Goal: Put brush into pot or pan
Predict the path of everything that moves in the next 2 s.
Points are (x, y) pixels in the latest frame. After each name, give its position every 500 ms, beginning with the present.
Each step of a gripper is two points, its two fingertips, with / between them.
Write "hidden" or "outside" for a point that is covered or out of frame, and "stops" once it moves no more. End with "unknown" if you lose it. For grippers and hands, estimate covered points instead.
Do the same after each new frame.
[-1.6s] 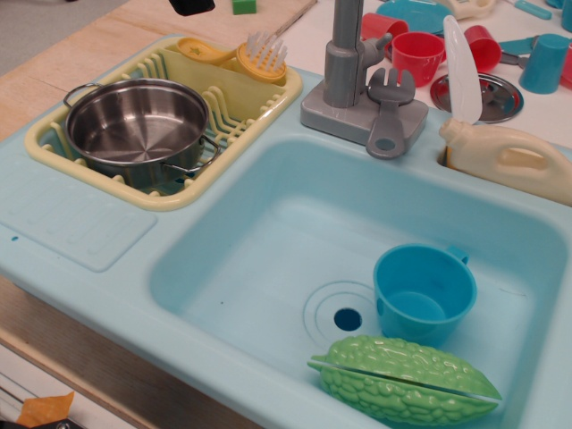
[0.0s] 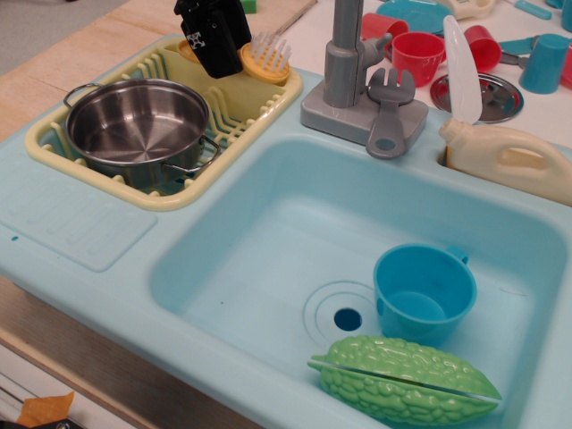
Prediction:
yellow dish brush: (238, 57) (235, 51) (212, 39) (170, 69) (135, 105)
black robot gripper: (225, 73)/(240, 51) (224, 67)/(232, 52) (200, 56)/(206, 44) (157, 76)/(164, 61) (115, 95)/(124, 76)

